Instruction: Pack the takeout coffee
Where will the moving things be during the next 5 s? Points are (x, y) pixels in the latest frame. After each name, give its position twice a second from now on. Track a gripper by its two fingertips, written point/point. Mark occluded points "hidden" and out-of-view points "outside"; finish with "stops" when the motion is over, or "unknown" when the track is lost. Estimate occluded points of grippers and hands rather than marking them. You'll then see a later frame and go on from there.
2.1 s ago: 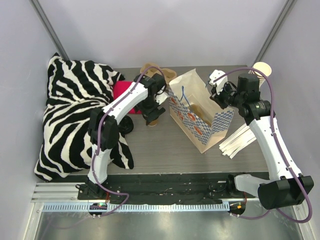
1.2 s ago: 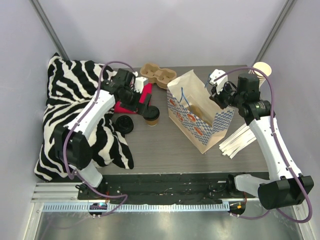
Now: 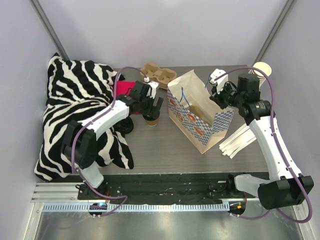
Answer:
brown coffee cup with black lid: (151, 116) (151, 116) (151, 116) (148, 113) (153, 78) (160, 119) (156, 129) (155, 132) (155, 134) (157, 135) (158, 136)
checkered paper bag with blue handles: (198, 112) (198, 112) (198, 112) (196, 113) (185, 116) (177, 123) (169, 130) (167, 132) (167, 134) stops
brown cardboard cup carrier: (198, 114) (198, 114) (197, 114) (196, 115) (187, 122) (179, 129) (172, 135) (170, 141) (169, 144) stops
robot's left gripper: (144, 109)/(158, 115) (144, 109)/(157, 114) (145, 109)/(157, 114) (141, 104)/(152, 109) (142, 67)/(154, 78) (157, 109)/(160, 125) (158, 117)/(159, 133) (155, 121)/(156, 137) (156, 124)/(157, 139) (157, 127)/(157, 142) (157, 129)/(157, 144)
robot's right gripper: (211, 97)/(211, 97) (211, 97)/(211, 97) (211, 97)/(211, 97) (209, 97)/(209, 97) (197, 99)/(197, 98) (186, 103)/(186, 103) (179, 109)/(180, 109) (178, 113)/(178, 113) stops

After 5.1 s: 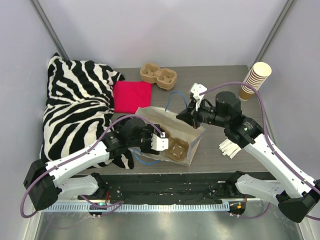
brown coffee cup with black lid: (158, 136) (159, 136) (158, 135) (158, 134) (159, 129) (161, 130) (161, 130) (161, 130) (164, 131) (166, 130) hidden
checkered paper bag with blue handles: (169, 136) (170, 136) (170, 135) (170, 134) (171, 131) (171, 131) (171, 131) (171, 131) (170, 130) (173, 123) (178, 116)
brown cardboard cup carrier: (170, 146) (171, 146) (170, 146) (171, 141) (176, 130) (174, 134) (174, 135) (174, 135) (174, 135) (174, 134) hidden
robot's left gripper: (157, 130)/(157, 145) (158, 129)/(158, 144) (156, 128)/(155, 143) (154, 126)/(153, 141) (156, 120)/(155, 135) (158, 120)/(157, 135) (159, 121)/(157, 136) (159, 122)/(157, 137) (161, 123)/(158, 137) (162, 121)/(159, 134) (165, 114)/(163, 127)
robot's right gripper: (177, 115)/(177, 115) (178, 117)/(178, 116) (178, 116)/(178, 116) (178, 114)/(178, 113) (179, 109)/(179, 109) (179, 110)/(179, 109) (179, 110)/(179, 110) (179, 110)/(179, 110) (179, 110)/(179, 110) (181, 108)/(181, 107) (185, 97)/(185, 97)

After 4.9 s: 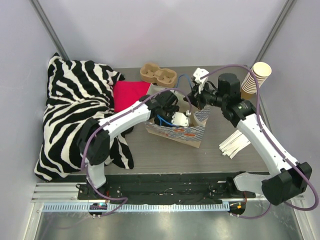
checkered paper bag with blue handles: (178, 116) (178, 116) (178, 115) (177, 115) (176, 114) (175, 113) (175, 111) stops
robot's left gripper: (165, 116)/(162, 129) (165, 114)/(163, 127) (165, 113)/(164, 126) (164, 109)/(164, 125) (167, 101)/(166, 118) (168, 95)/(168, 113) (164, 74)/(171, 93) (144, 64)/(160, 75) (116, 71)/(134, 75) (109, 93)/(125, 91) (113, 94)/(127, 90)
robot's right gripper: (184, 98)/(185, 98) (186, 97)/(186, 97) (186, 97)/(187, 97) (187, 95)/(187, 95) (188, 93)/(188, 93) (188, 94)/(188, 94) (187, 92)/(190, 88) (187, 82)/(196, 71) (223, 91)/(238, 87) (248, 124)/(257, 128) (255, 135)/(260, 138)

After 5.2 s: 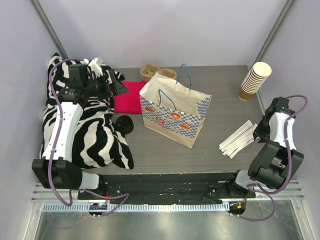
pile of white wrapped straws: (241, 140) (241, 140) (240, 140) (240, 139) (238, 139) (236, 138) (235, 137) stops
single white wrapped straw: (246, 144) (246, 144) (246, 144) (246, 144) (244, 143) (242, 141) stops
robot's left gripper: (115, 94)/(128, 89) (116, 94)/(129, 90) (115, 96)/(129, 93) (115, 96)/(129, 93) (116, 97)/(129, 94) stops
robot's right gripper: (256, 140)/(260, 142) (258, 142)/(260, 143) (254, 144)/(257, 146) (252, 141)/(255, 144) (251, 140)/(254, 143) (249, 137)/(252, 140) (246, 136)/(249, 139) (246, 133)/(249, 137) (245, 135)/(248, 138) (249, 137)/(253, 141) (246, 133)/(250, 137)

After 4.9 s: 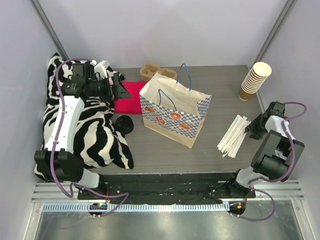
single white wrapped straw: (241, 140) (242, 140) (245, 143) (245, 142) (248, 119) (246, 76) (224, 65) (198, 78) (174, 91) (173, 104) hidden
robot's left gripper: (118, 99)/(131, 95) (118, 99)/(131, 95) (118, 99)/(131, 96) (118, 98)/(131, 95) (119, 96)/(131, 94) (121, 93)/(133, 91) (122, 92)/(133, 90) (122, 93)/(133, 90) (122, 94)/(133, 92) (122, 96)/(132, 94) (119, 100)/(131, 98)
robot's right gripper: (246, 133)/(250, 137) (245, 135)/(248, 138) (248, 140)/(250, 142) (249, 141)/(249, 141) (258, 119)/(258, 119) (249, 63)/(249, 63) (222, 54)/(222, 54) (183, 64)/(183, 64) (173, 88)/(173, 88) (172, 105)/(175, 102) (171, 94)/(179, 86)

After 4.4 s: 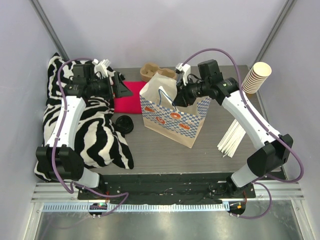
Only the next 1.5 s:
robot's left gripper: (122, 96)/(132, 93) (119, 100)/(131, 98) (103, 90)/(119, 93) (104, 116)/(121, 120)
robot's right gripper: (173, 104)/(175, 102) (171, 94)/(178, 87) (206, 77)/(224, 72) (219, 117)/(238, 115)

